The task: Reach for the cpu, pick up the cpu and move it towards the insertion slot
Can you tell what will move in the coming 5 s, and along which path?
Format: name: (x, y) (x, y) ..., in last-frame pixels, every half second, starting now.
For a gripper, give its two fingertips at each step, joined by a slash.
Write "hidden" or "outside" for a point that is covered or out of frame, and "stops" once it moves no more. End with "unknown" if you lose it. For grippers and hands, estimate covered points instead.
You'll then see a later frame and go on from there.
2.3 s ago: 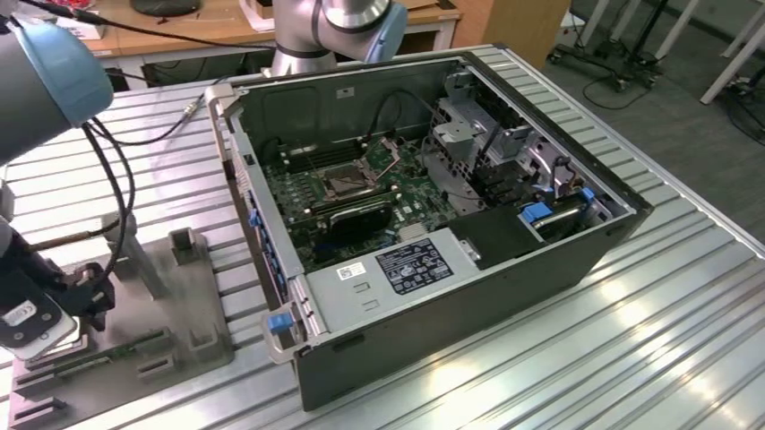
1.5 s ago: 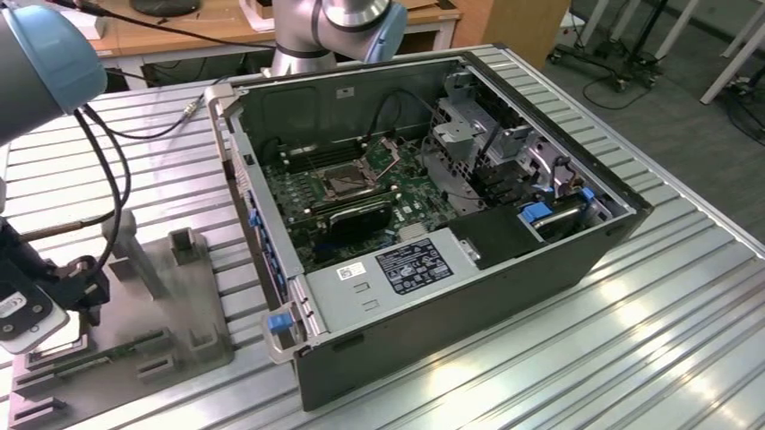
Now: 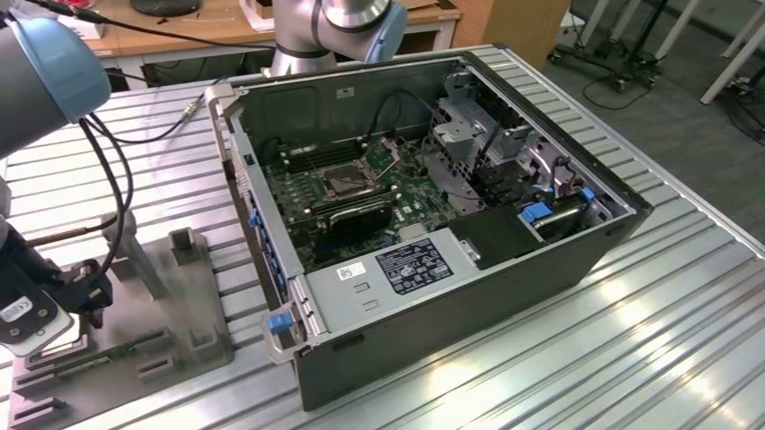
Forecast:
square silver CPU: (55, 340) (55, 340) (55, 340) (55, 340) (54, 338) (52, 333) (50, 328) (49, 326) (48, 325) (45, 322) (42, 319)
black robot gripper: (21, 349)/(97, 327) (23, 348)/(94, 329) (24, 348)/(92, 330) (26, 348)/(89, 331) (25, 346)/(86, 331) (23, 343)/(84, 327) (20, 339)/(81, 324) (19, 338)/(80, 322) (19, 338)/(80, 322) (16, 335)/(77, 320) (12, 333)/(74, 317)

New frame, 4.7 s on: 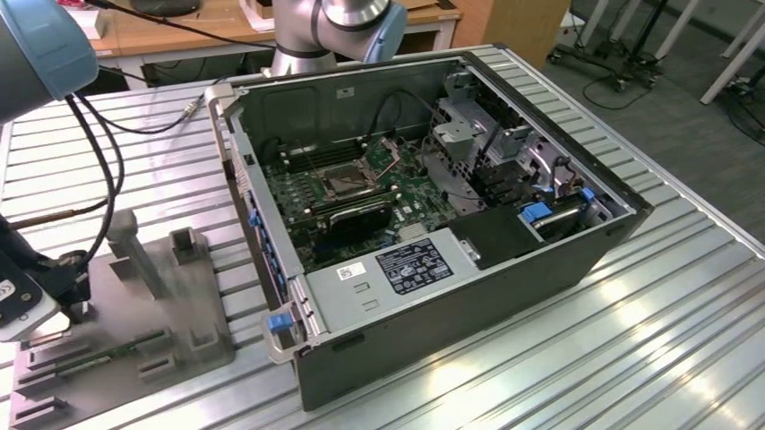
square silver CPU: (44, 321) (41, 318) (39, 316) (38, 315) (36, 313) (35, 312) (33, 310) (31, 309) (29, 307) stops
black robot gripper: (14, 334)/(76, 319) (11, 332)/(73, 317) (9, 330)/(71, 315) (8, 329)/(70, 314) (6, 328)/(68, 313) (5, 327)/(67, 312) (3, 326)/(65, 310) (2, 324)/(63, 309) (1, 323)/(62, 307) stops

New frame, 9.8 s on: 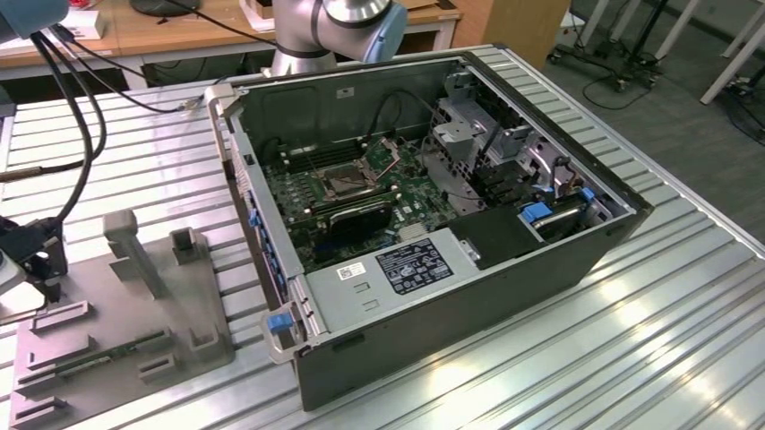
square silver CPU: (17, 297) (16, 297) (14, 295) (13, 294) (12, 291) (10, 289) (7, 287) (4, 285) (2, 282) stops
black robot gripper: (0, 313)/(51, 297) (0, 312)/(51, 297) (0, 311)/(50, 296) (0, 309)/(48, 294) (0, 308)/(47, 293) (0, 306)/(44, 290) (0, 303)/(42, 288) (0, 301)/(40, 286) (0, 299)/(38, 284) (0, 297)/(36, 282) (0, 295)/(33, 279)

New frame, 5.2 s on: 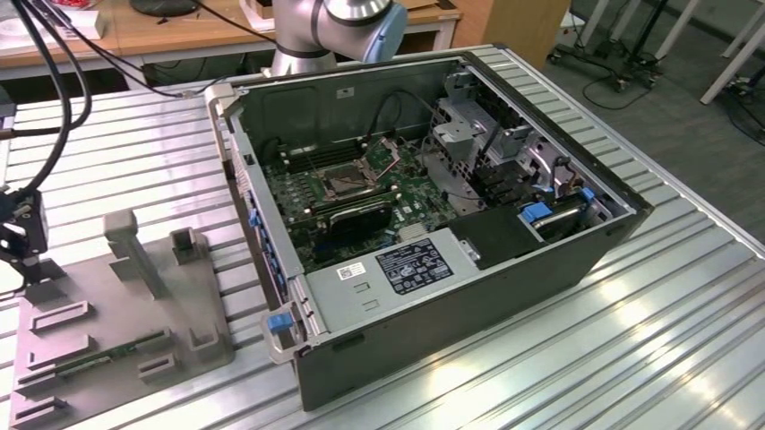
black robot gripper: (0, 294)/(32, 278) (0, 292)/(31, 277) (0, 291)/(29, 275) (0, 289)/(27, 274) (0, 287)/(25, 272) (0, 287)/(24, 271) (0, 287)/(24, 271) (0, 287)/(24, 271) (0, 284)/(22, 269) (0, 281)/(18, 265) (0, 277)/(15, 261)

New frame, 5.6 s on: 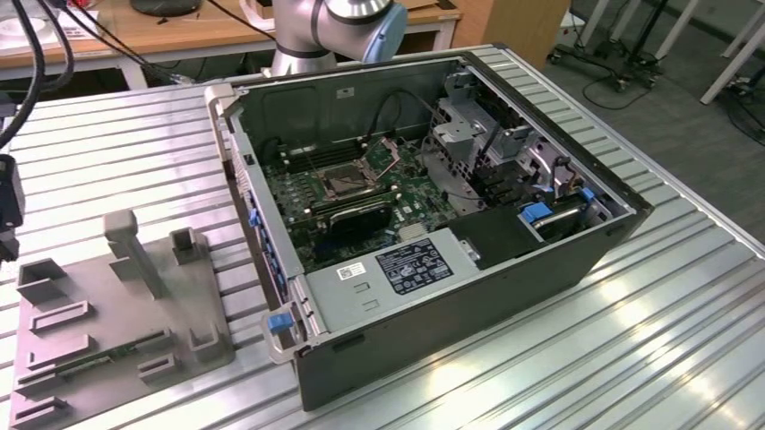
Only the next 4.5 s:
black robot gripper: (0, 272)/(11, 257) (0, 269)/(9, 254) (0, 266)/(6, 251) (0, 263)/(4, 248) (0, 260)/(2, 245) (0, 258)/(2, 243) (0, 256)/(3, 241) (0, 254)/(4, 239) stops

